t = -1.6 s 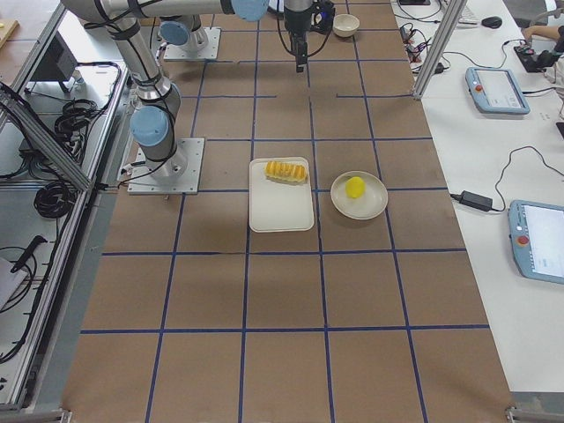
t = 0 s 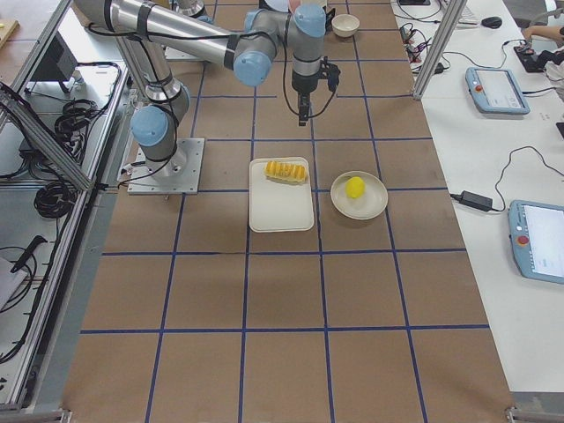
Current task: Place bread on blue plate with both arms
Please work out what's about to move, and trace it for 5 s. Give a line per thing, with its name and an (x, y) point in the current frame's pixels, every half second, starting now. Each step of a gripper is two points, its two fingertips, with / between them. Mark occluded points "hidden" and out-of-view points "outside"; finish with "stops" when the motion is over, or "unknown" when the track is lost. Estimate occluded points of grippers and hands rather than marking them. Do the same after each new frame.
yellow ridged bread: (285, 172) (285, 172) (285, 172) (285, 172) (285, 171) (285, 170) (288, 166) (291, 163) (301, 149) (312, 134) (318, 128)
blue plate: (277, 2) (277, 2) (277, 2) (277, 2) (277, 2) (277, 2) hidden hidden hidden (291, 42) (301, 73)
right gripper: (302, 126)/(302, 120) (299, 145)/(299, 138) (295, 163)/(296, 157) (293, 175)/(294, 167) (291, 177)/(292, 169) (289, 179)/(291, 171) (293, 174)/(294, 167) (297, 168)/(297, 163) (307, 154)/(307, 148) (320, 137)/(319, 132) (325, 130)/(324, 125)
left gripper: outside outside outside outside outside outside outside outside outside (299, 33)/(299, 28) (304, 61)/(304, 56)

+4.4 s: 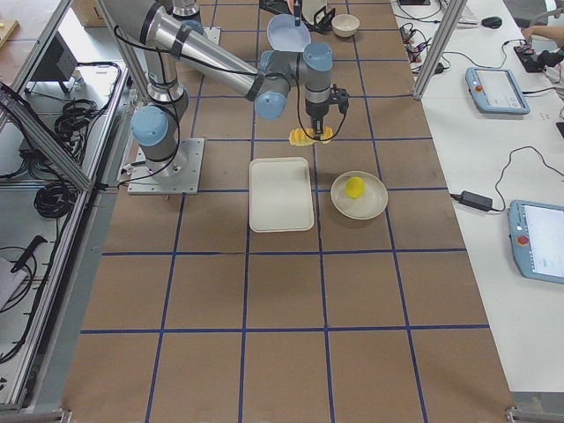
yellow ridged bread: (311, 136) (316, 129) (319, 122) (315, 110) (311, 101) (309, 97) (306, 93) stops
blue plate: (288, 34) (298, 65) (305, 88) stops
right gripper: (318, 139)/(317, 134) (324, 132)/(322, 127) (326, 123)/(325, 118) (322, 112)/(321, 107) (318, 103)/(317, 98) (315, 99)/(314, 94) (313, 95)/(312, 91) stops
left gripper: (298, 26)/(298, 21) (303, 54)/(303, 49) (307, 73)/(307, 69) outside outside outside outside outside outside outside outside

